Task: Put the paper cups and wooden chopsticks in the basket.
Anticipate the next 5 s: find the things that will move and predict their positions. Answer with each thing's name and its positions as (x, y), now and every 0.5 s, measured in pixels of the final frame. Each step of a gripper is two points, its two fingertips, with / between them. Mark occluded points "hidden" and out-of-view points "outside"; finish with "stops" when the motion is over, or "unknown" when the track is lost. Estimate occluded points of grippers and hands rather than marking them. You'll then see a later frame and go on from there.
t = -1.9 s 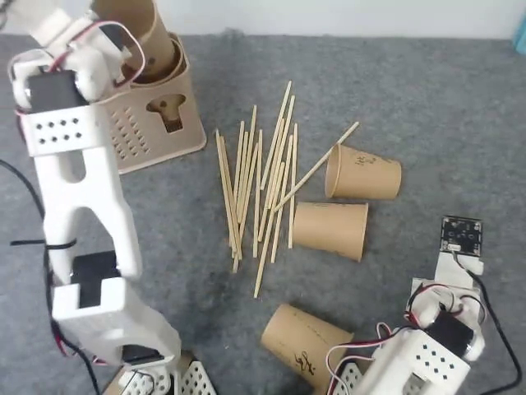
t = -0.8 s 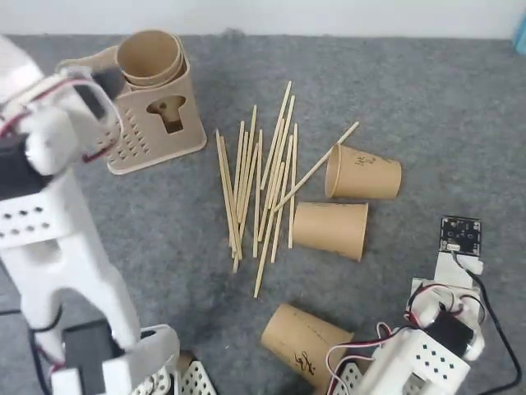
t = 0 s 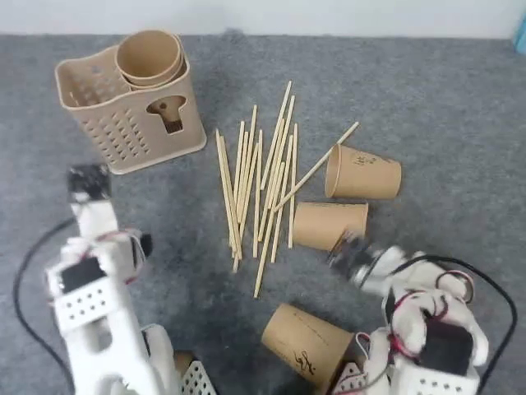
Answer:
brown paper cup: (307, 346) (307, 346) (307, 346) (308, 346) (310, 346) (311, 347) (301, 355) (297, 360) stops
left gripper: (110, 250)/(148, 244) (112, 249)/(149, 245) (128, 240)/(160, 243) (158, 244)/(184, 253) (209, 266)/(228, 282) (260, 289)/(273, 310) (274, 290)/(287, 313) (211, 233)/(233, 248) (133, 220)/(157, 223) (111, 227)/(136, 226) (106, 231)/(131, 230)
right gripper: (388, 308)/(406, 281) (372, 313)/(370, 257) (400, 283)/(417, 263) (420, 266)/(447, 269) (426, 269)/(450, 274) (432, 272)/(453, 280) (436, 273)/(455, 283) (436, 273)/(455, 283) (418, 269)/(443, 263) (376, 298)/(379, 277) (347, 323)/(331, 296)

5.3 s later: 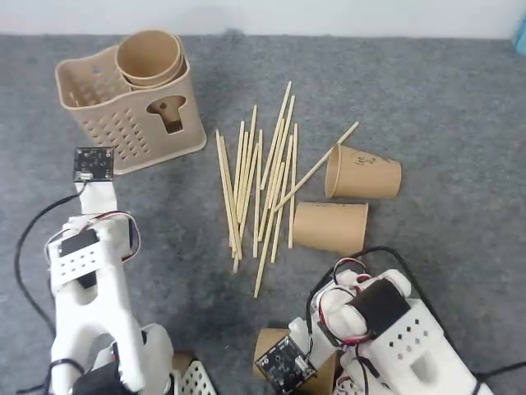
brown paper cup: (297, 360) (297, 360) (297, 360) (297, 360) (297, 360) (297, 360) (292, 363) (280, 373) (268, 379) (263, 372) (258, 366)
left gripper: (106, 231)/(131, 230) (110, 231)/(135, 231) (112, 229)/(137, 229) (111, 218)/(134, 217) (110, 208)/(131, 205) (105, 200)/(126, 196) (92, 204)/(112, 197) (87, 204)/(108, 197) stops
right gripper: (345, 326)/(327, 303) (375, 295)/(383, 279) (399, 270)/(426, 259) (396, 268)/(418, 252) (393, 266)/(411, 246) (378, 270)/(388, 244) (323, 306)/(319, 281) (297, 346)/(286, 327) (287, 351)/(278, 331) (277, 336)/(275, 316) (267, 320)/(272, 301)

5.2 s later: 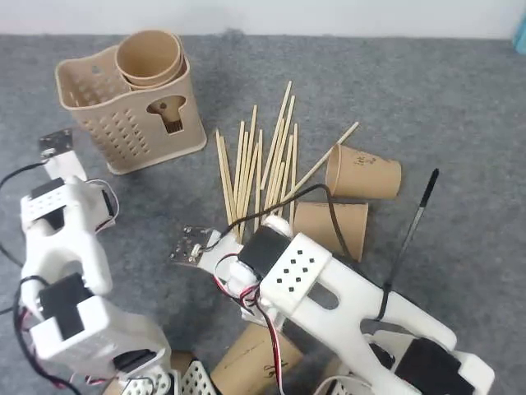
brown paper cup: (256, 363) (254, 363) (259, 354) (268, 340) (277, 325) (280, 322) (279, 325) (278, 329) (284, 285) (285, 287) (284, 293)
right gripper: (263, 314)/(271, 295) (257, 334)/(265, 316) (260, 330)/(268, 313) (268, 310)/(277, 295) (276, 290)/(286, 277) (279, 285)/(289, 273) (278, 291)/(288, 279) (277, 297)/(286, 284) (274, 282)/(282, 272) (278, 279)/(285, 269) (277, 292)/(285, 280)

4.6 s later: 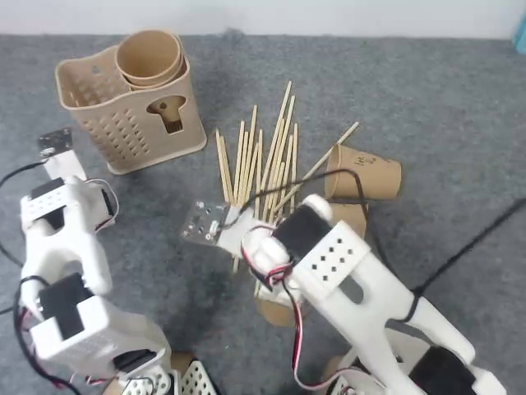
brown paper cup: (285, 291) (284, 294) (280, 310) (284, 303) (274, 288) (227, 212) (181, 136) (158, 86) (154, 60) (159, 56) (150, 55)
right gripper: (279, 280)/(286, 270) (276, 295)/(284, 283) (273, 288)/(283, 273) (282, 282)/(292, 265) (277, 269)/(283, 258) (237, 191)/(246, 181) (198, 112)/(208, 103) (178, 65)/(189, 57) (174, 46)/(184, 38) (180, 54)/(192, 45) (179, 25)/(211, 21)

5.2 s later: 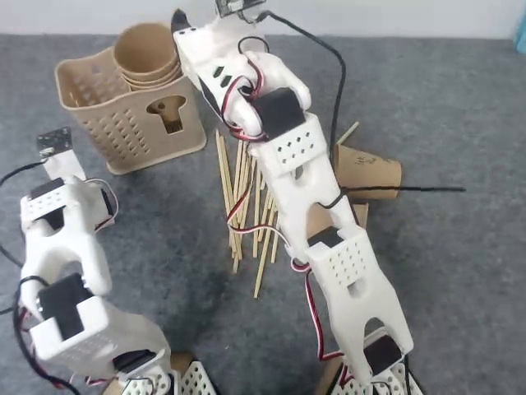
brown paper cup: (331, 229) (331, 229) (331, 229) (331, 229) (331, 229) (331, 229) (336, 222) (316, 180) (248, 102) (180, 24) (161, 17)
brown paper cup: (362, 174) (362, 174) (362, 174) (362, 174) (362, 174) (362, 174) (367, 160) (378, 135) (386, 119) (394, 104) (392, 106)
right gripper: (178, 13)/(219, 12) (224, 71)/(261, 54) (300, 109)/(346, 100) (343, 198)/(388, 188) (345, 234)/(384, 223) (341, 234)/(375, 224) (344, 232)/(368, 224) (324, 202)/(337, 194) (264, 129)/(274, 119) (203, 57)/(211, 45) (187, 49)/(196, 36)

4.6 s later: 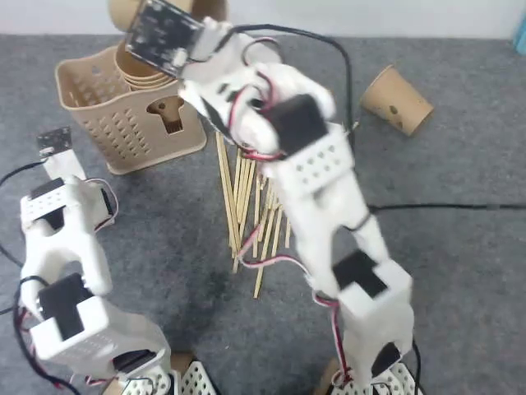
brown paper cup: (167, 8) (159, 20) (152, 31) (150, 31) (150, 32) (151, 34) (149, 46) (147, 54) stops
brown paper cup: (396, 100) (391, 107) (386, 114) stops
right gripper: (191, 43)/(199, 30) (187, 50)/(195, 37) (182, 58)/(191, 44) (185, 69)/(206, 25) (205, 87)/(226, 48) (200, 70)/(227, 42) (192, 45)/(225, 28) (215, 79)/(250, 54) (357, 63)/(398, 51) (380, 87)/(416, 79) (401, 106)/(434, 99)

